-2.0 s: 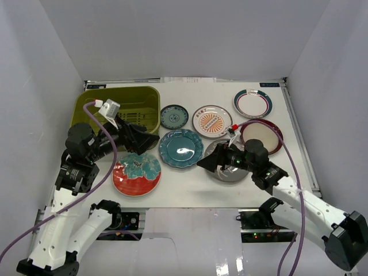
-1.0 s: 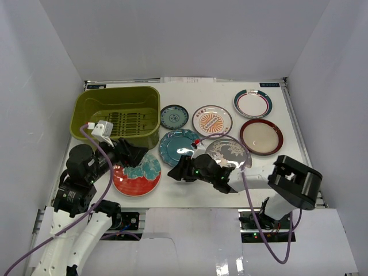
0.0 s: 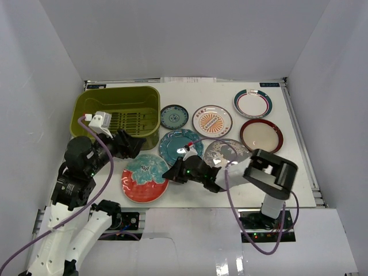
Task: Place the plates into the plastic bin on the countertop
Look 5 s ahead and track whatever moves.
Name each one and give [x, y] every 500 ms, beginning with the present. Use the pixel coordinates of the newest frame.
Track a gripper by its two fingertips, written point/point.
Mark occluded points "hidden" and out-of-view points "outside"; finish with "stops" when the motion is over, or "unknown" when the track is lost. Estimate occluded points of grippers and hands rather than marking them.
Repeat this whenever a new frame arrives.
red and teal floral plate: [145, 178] [161, 120] [131, 83] [117, 109] [117, 119] [116, 124] stops
grey reindeer plate: [228, 160] [228, 160] [228, 160] [228, 160] [228, 160] [228, 160] [228, 160] [228, 160] [234, 158] [223, 168] [183, 110]
robot's left gripper: [131, 135]/[146, 138] [124, 118]/[137, 118] [123, 113]/[136, 114] [125, 111]/[139, 113] [127, 113]/[140, 114] [141, 129]/[152, 129] [193, 175]/[203, 172] [211, 173]/[218, 170] [215, 165]/[216, 165] [205, 172]/[205, 172] [163, 118]/[163, 118]
robot's right gripper: [162, 175]/[163, 175] [183, 119]/[183, 119] [148, 81]/[149, 81] [132, 109]/[132, 108] [130, 110]/[139, 108] [134, 95]/[146, 92] [225, 123]/[228, 123] [233, 142]/[236, 142] [231, 146]/[234, 146] [229, 142]/[237, 142] [238, 129]/[246, 129]

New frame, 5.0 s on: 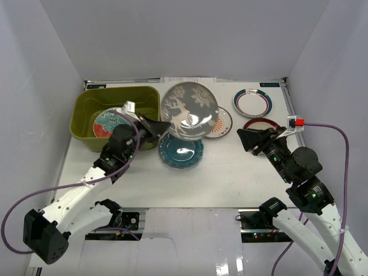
grey reindeer plate: [189, 111] [116, 96] [122, 112] [125, 119] stops
cream plate with dark red rim: [264, 136] [264, 136] [264, 136] [264, 136] [264, 136] [264, 136] [264, 136] [264, 137] [247, 135] [226, 128] [215, 125]
robot's left gripper: [169, 122]/[169, 122] [105, 108]/[105, 108] [111, 121]/[111, 121] [108, 129]/[115, 121] [102, 126]/[116, 115] [122, 110]/[140, 108] [159, 133]/[171, 139] [169, 135]/[180, 140] [192, 134]/[204, 136] [200, 129]/[209, 128] [198, 126]/[198, 126]
robot's right gripper: [238, 129]/[246, 129] [234, 134]/[243, 134] [232, 138]/[241, 138] [231, 140]/[240, 140] [225, 154]/[237, 157] [266, 142]/[274, 152] [274, 147]/[277, 156] [275, 151]/[276, 152] [262, 148]/[262, 148] [244, 134]/[244, 134] [237, 129]/[242, 135]

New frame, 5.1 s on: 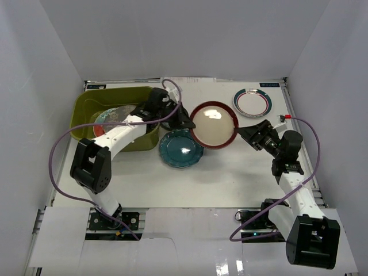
cream plate with dark red rim: [213, 125] [127, 81] [118, 114] [117, 116] [120, 121] stops
teal scalloped plate: [181, 148] [181, 148] [181, 148] [181, 148] [181, 149] [184, 149] [200, 138] [196, 144] [187, 130] [128, 109] [117, 115]
robot's left gripper: [194, 125]/[194, 125] [112, 96]/[112, 96] [106, 125]/[106, 125] [106, 125]/[108, 124] [102, 134]/[115, 123] [106, 116]/[120, 106] [151, 137]/[160, 134] [174, 147]/[180, 146] [175, 137]/[175, 137] [108, 111]/[108, 110] [108, 126]/[109, 124]
robot's right gripper: [237, 129]/[242, 135] [220, 139]/[226, 142] [209, 149]/[217, 151] [199, 157]/[208, 160] [196, 149]/[201, 152] [200, 155]/[201, 156] [220, 141]/[220, 142] [217, 140]/[217, 140] [216, 133]/[219, 136] [220, 133]/[227, 136] [224, 134]/[233, 139]

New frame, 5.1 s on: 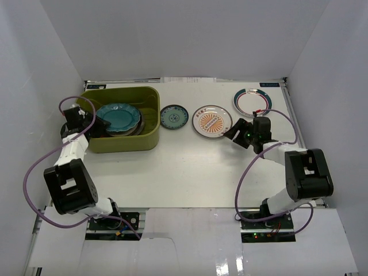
white plate with orange sunburst: [212, 122] [212, 122] [216, 121] [211, 120] [175, 110] [117, 100] [115, 116] [120, 120] stops
white plate with green and red rim: [252, 103] [252, 103] [252, 103] [252, 103] [252, 103] [252, 103] [252, 103] [251, 103] [238, 106] [202, 107] [167, 99]
robot's left gripper: [106, 128]/[110, 122] [100, 126]/[113, 114] [140, 113]/[153, 109] [183, 124]/[191, 123] [167, 112]/[167, 112] [106, 118]/[106, 118] [99, 130]/[108, 119] [96, 117]/[109, 105] [166, 99]/[178, 98] [187, 110]/[196, 109] [163, 100]/[163, 100]
robot's right gripper: [225, 134]/[233, 139] [227, 129]/[227, 129] [232, 130]/[232, 130] [230, 123]/[230, 123] [231, 117]/[234, 122] [266, 116]/[271, 125] [269, 111]/[273, 121] [265, 110]/[265, 110] [255, 110]/[255, 110] [224, 111]/[224, 111] [219, 110]/[222, 115]

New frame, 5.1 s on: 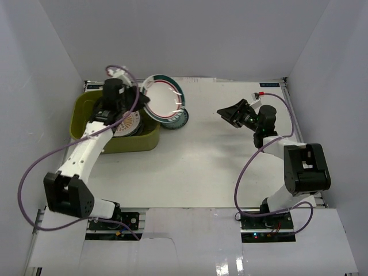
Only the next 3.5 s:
white plate with green and red rim: [163, 98] [125, 107] [120, 120] stops
small blue patterned plate: [174, 117] [174, 117] [176, 117] [181, 115] [156, 92] [126, 113] [122, 119] [122, 119]
robot's left gripper: [149, 99]/[149, 99] [107, 117]/[107, 117] [97, 128]/[112, 117] [112, 107]/[126, 99] [128, 82]/[139, 85] [140, 84]/[152, 88] [130, 84]/[145, 87] [119, 99]/[135, 102]
robot's right gripper: [217, 111]/[221, 115] [193, 116]/[200, 120] [183, 115]/[185, 117] [202, 114]/[202, 114] [171, 88]/[171, 88] [137, 102]/[137, 102] [132, 106]/[140, 106] [180, 113]/[195, 107]

